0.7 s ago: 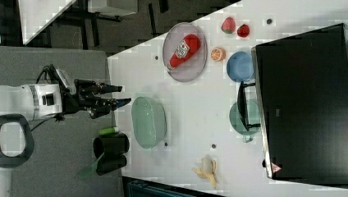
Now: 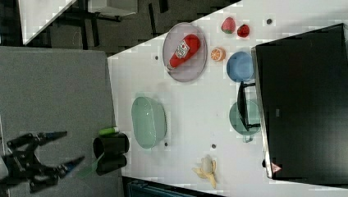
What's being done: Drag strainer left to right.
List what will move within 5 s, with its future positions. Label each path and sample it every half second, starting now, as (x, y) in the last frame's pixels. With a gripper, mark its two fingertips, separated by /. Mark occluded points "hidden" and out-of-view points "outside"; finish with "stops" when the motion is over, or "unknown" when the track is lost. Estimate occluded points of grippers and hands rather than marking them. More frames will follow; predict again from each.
green oval strainer: (149, 122) (149, 122) (149, 122) (149, 122) (150, 122) (151, 121) (157, 119) (170, 119) (181, 118) (190, 118) (200, 118)
black robot gripper: (67, 133)/(84, 157) (91, 128)/(102, 151) (115, 122)/(119, 144) (131, 118)/(134, 139) (143, 115)/(146, 136) (154, 111)/(158, 133) (161, 109)/(164, 131) (175, 106)/(178, 130) (190, 104)/(192, 130) (201, 102)/(204, 129) (213, 101)/(216, 129)

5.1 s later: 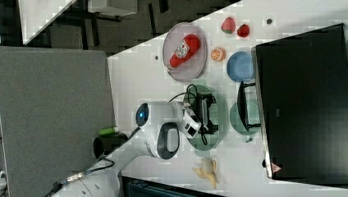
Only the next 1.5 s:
black robot gripper: (216, 100)/(219, 128) (182, 104)/(185, 132) (148, 107)/(152, 136) (113, 110)/(119, 140)

